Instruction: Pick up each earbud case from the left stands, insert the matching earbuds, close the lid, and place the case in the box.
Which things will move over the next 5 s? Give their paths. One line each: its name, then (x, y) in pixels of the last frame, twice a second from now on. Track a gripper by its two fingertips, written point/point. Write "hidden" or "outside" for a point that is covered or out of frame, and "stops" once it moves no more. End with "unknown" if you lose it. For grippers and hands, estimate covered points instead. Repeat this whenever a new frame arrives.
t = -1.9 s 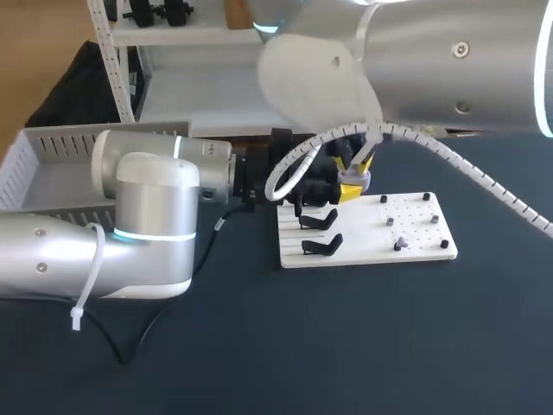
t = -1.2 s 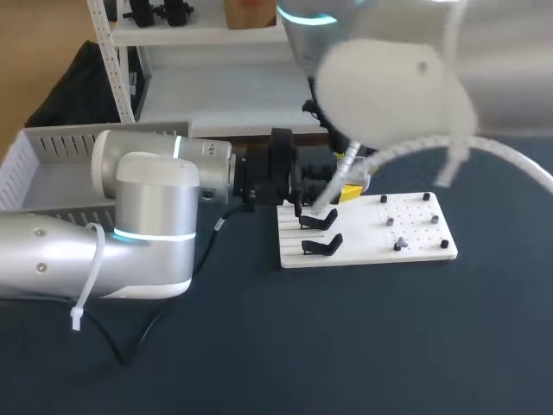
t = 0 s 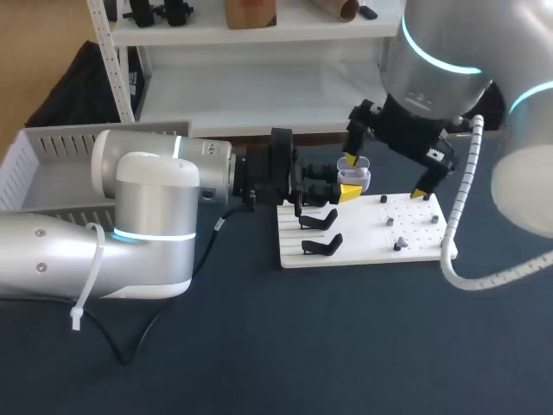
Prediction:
robot's right gripper: (358, 165)/(414, 193) (382, 197)/(437, 226) (382, 229)/(435, 253) (379, 233)/(431, 252) (384, 240)/(437, 256) (387, 245)/(427, 255) (392, 246)/(413, 253) (394, 249)/(415, 256) (394, 245)/(414, 251) stops

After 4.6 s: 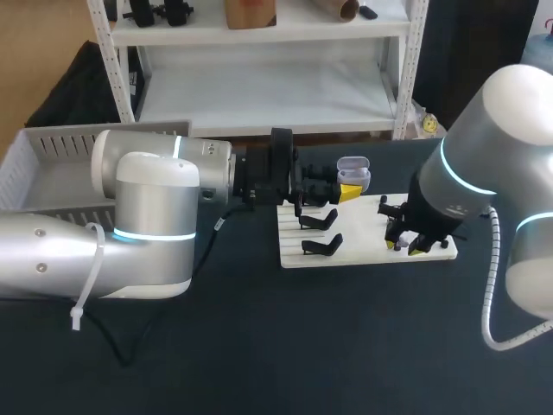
lavender earbud: (402, 243) (402, 243) (403, 244) (404, 238) (418, 227) (422, 204) (406, 178) (379, 169) (357, 171) stops
robot's right gripper: (393, 246)/(410, 251) (395, 247)/(409, 252) (397, 248)/(406, 251) (398, 246)/(407, 248) (413, 231)/(422, 233) (421, 208)/(431, 209) (400, 175)/(410, 174) (373, 167)/(382, 165) (348, 172)/(357, 169) (344, 174)/(353, 172) (349, 170)/(357, 166)

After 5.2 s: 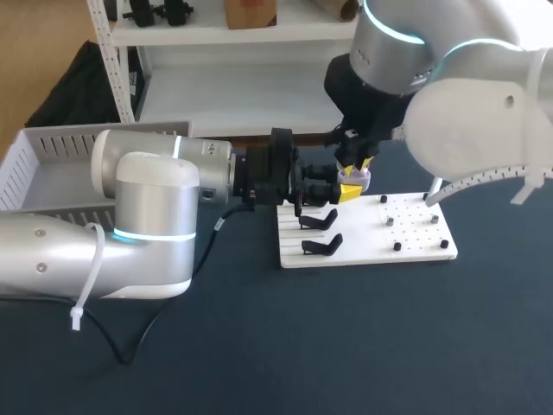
robot's right gripper: (349, 170)/(357, 167) (346, 173)/(355, 170) (346, 174)/(355, 171) (346, 176)/(354, 172) (344, 176)/(354, 172) (340, 177)/(354, 171) (339, 176)/(354, 170) (339, 174)/(355, 167) (337, 174)/(352, 167) (340, 167)/(357, 159) (348, 143)/(366, 136)

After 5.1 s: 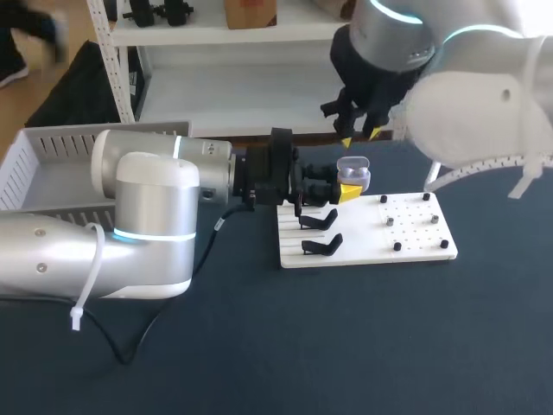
lavender earbud case: (354, 175) (354, 175) (354, 175) (354, 175) (354, 175) (354, 176) (354, 178) (354, 178) (354, 177) (345, 171) (310, 157)
robot's left gripper: (358, 179)/(360, 189) (358, 179)/(359, 189) (358, 179)/(359, 189) (358, 179)/(360, 189) (358, 179)/(359, 189) (358, 179)/(360, 189) (358, 179)/(359, 189) (358, 179)/(359, 189) (358, 179)/(359, 189) (354, 173)/(356, 184) (314, 159)/(315, 169)
robot's right gripper: (349, 141)/(367, 134) (351, 146)/(371, 140) (358, 151)/(377, 146) (361, 152)/(381, 147) (359, 149)/(380, 144) (356, 154)/(376, 149) (358, 156)/(379, 151) (366, 148)/(390, 142) (388, 151)/(414, 145) (408, 163)/(434, 159) (415, 168)/(442, 166)

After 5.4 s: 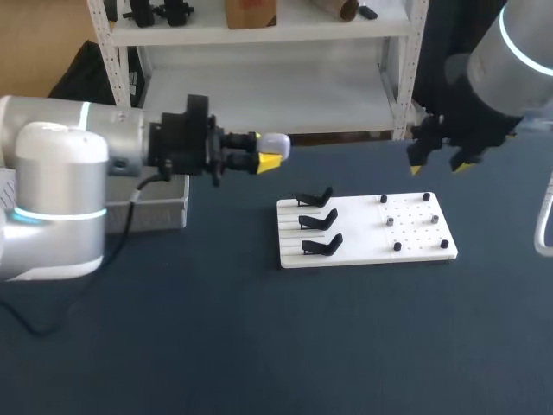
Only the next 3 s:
lavender earbud case: (273, 147) (229, 144) (185, 142) (142, 139) (131, 131) (139, 145) (140, 158)
robot's left gripper: (278, 149)/(280, 158) (232, 146)/(235, 156) (183, 139)/(186, 149) (147, 141)/(150, 150) (135, 133)/(138, 141) (141, 148)/(145, 155) (140, 164)/(144, 170)
robot's right gripper: (418, 169)/(452, 167) (409, 172)/(464, 171) stops

